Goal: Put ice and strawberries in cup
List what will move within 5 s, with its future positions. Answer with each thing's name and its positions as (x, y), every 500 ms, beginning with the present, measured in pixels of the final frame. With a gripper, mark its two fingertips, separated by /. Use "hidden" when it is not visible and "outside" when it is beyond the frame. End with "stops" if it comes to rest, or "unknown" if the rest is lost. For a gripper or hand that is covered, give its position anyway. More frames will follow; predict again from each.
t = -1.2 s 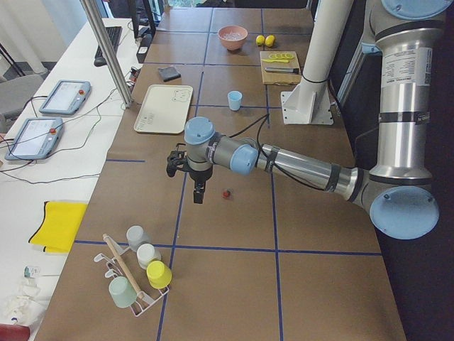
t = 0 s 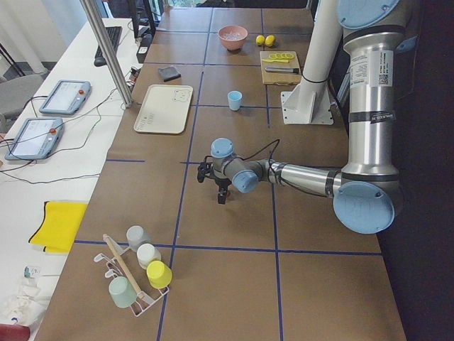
robot's left gripper: (223, 202)/(227, 186) (226, 202)/(229, 186) (228, 198)/(229, 191) (229, 187)/(230, 181) (236, 157)/(236, 151) (235, 124)/(236, 119) (235, 104)/(235, 99) (234, 93)/(234, 89) (235, 91)/(235, 87) (235, 93)/(235, 86) (233, 100)/(233, 89)

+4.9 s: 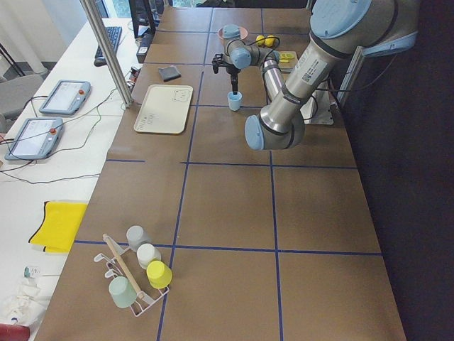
robot's left gripper: (235, 96)/(234, 85) (220, 116)/(223, 104) (194, 146)/(202, 132) (182, 189)/(192, 170) (200, 231)/(207, 207) (215, 244)/(220, 219) (218, 249)/(222, 223) (217, 250)/(222, 224) (218, 253)/(222, 227) stops

